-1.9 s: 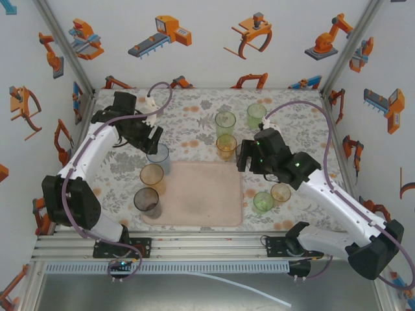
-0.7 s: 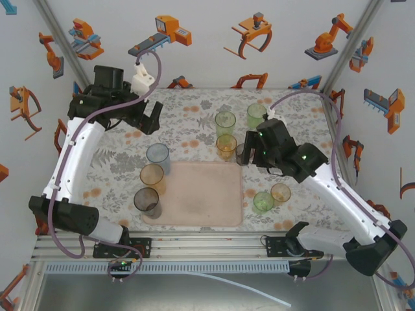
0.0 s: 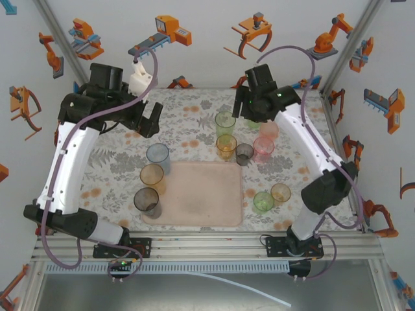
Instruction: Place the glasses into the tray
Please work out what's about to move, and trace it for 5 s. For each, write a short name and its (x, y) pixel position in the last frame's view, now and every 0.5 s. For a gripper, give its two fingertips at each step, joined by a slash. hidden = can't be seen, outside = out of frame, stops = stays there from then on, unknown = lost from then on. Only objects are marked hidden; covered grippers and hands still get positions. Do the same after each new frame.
tall pale green glass: (225, 124) (225, 124) (225, 124) (225, 124) (225, 123) (224, 122) (225, 118) (228, 112) (224, 113) (209, 133) (186, 175)
robot's left gripper: (140, 104)/(162, 119) (134, 110)/(157, 124) (134, 112)/(157, 126) (134, 116)/(157, 129) (134, 116)/(156, 129) (133, 116)/(156, 129) (131, 114)/(154, 126) (128, 112)/(152, 123) (125, 109)/(150, 118) (122, 106)/(147, 112) (120, 102)/(145, 108)
robot's right gripper: (239, 105)/(255, 108) (235, 105)/(247, 107) (234, 108)/(245, 109) (233, 111)/(241, 112) (235, 112)/(239, 112) (236, 110)/(238, 110) (237, 102)/(238, 102) (241, 98)/(242, 98) (238, 93)/(240, 93) (221, 115)/(222, 114) (191, 159)/(193, 158)

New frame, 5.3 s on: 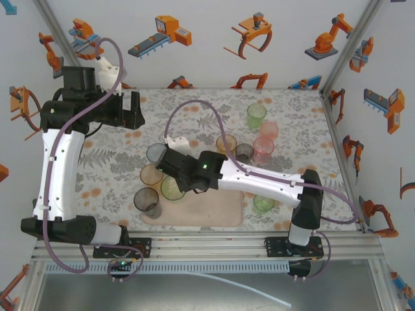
tall pale green glass: (173, 190) (173, 195) (173, 200) (173, 205) stops
robot's left gripper: (119, 103)/(144, 108) (118, 103)/(143, 108) (117, 103)/(143, 108) (118, 103)/(143, 108) (118, 103)/(143, 108) (118, 103)/(143, 108) (118, 103)/(143, 108) (118, 103)/(143, 108) (128, 112)/(150, 121) (149, 124)/(166, 140) (146, 121)/(164, 137)
robot's right gripper: (182, 171)/(183, 170) (180, 180)/(182, 179) (180, 185)/(182, 184) (180, 187)/(183, 186) (178, 189)/(182, 187) (176, 190)/(186, 187) (174, 191)/(186, 186) (170, 181)/(182, 175) (213, 132)/(228, 132) (239, 119)/(252, 120) (233, 122)/(244, 123)

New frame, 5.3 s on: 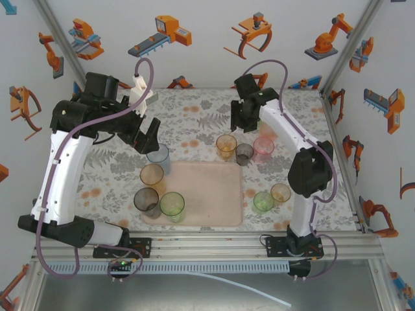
short amber glass: (226, 146) (226, 146) (226, 146) (226, 146) (226, 144) (224, 139) (222, 134) (206, 148) (188, 171) (181, 180) (179, 184)
robot's left gripper: (144, 121)/(163, 136) (143, 121)/(161, 137) (142, 121)/(161, 137) (142, 121)/(161, 136) (140, 121)/(159, 136) (139, 120)/(159, 135) (137, 118)/(157, 131) (127, 112)/(150, 121) (124, 111)/(148, 119) stops
robot's right gripper: (235, 121)/(245, 122) (233, 123)/(242, 123) (232, 130)/(240, 129) (231, 131)/(238, 131) (231, 132)/(235, 132) (232, 129)/(234, 128) (231, 123)/(233, 123) (209, 133)/(210, 132) (193, 160)/(195, 159) (186, 166)/(188, 165) (185, 169)/(188, 168)

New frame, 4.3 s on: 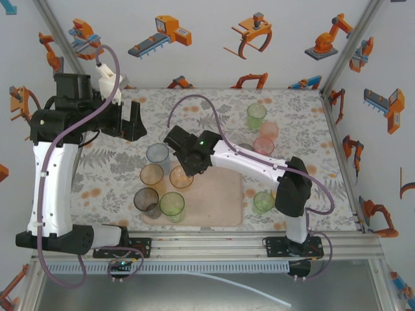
short amber glass: (182, 178) (180, 183) (178, 185) stops
robot's right gripper: (187, 164)/(189, 163) (186, 168)/(189, 167) (185, 170)/(187, 169) (184, 173)/(187, 172) (182, 174)/(187, 172) (181, 174)/(190, 171) (180, 169)/(189, 165) (184, 156)/(194, 152) (263, 121)/(280, 124) (275, 131)/(288, 135) (273, 136)/(283, 139)

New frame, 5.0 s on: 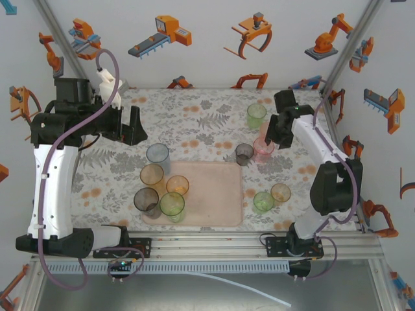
clear pink glass: (263, 149) (263, 149) (263, 149) (263, 149) (263, 149) (267, 147) (270, 146) (261, 146) (234, 149) (207, 152) (190, 155)
robot's right gripper: (273, 136)/(283, 139) (273, 140)/(280, 142) (274, 141)/(279, 143) (274, 143)/(278, 144) (276, 144)/(277, 144) (280, 144)/(281, 144) (284, 141)/(285, 141) (287, 137)/(288, 137) (268, 124)/(270, 124) (220, 131)/(221, 130) (197, 145)/(198, 144)

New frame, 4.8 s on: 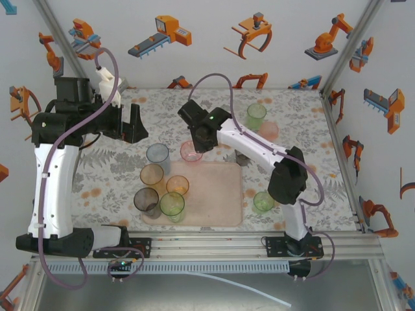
clear pink glass: (191, 154) (189, 157) (186, 161) (184, 164) stops
robot's right gripper: (201, 141)/(203, 141) (194, 147)/(195, 147) (193, 151)/(194, 150) (192, 152)/(194, 152) (191, 153)/(194, 153) (189, 154)/(196, 153) (188, 149)/(197, 146) (214, 119)/(224, 118) (286, 120)/(298, 124) (283, 122)/(295, 126) (278, 119)/(289, 123)

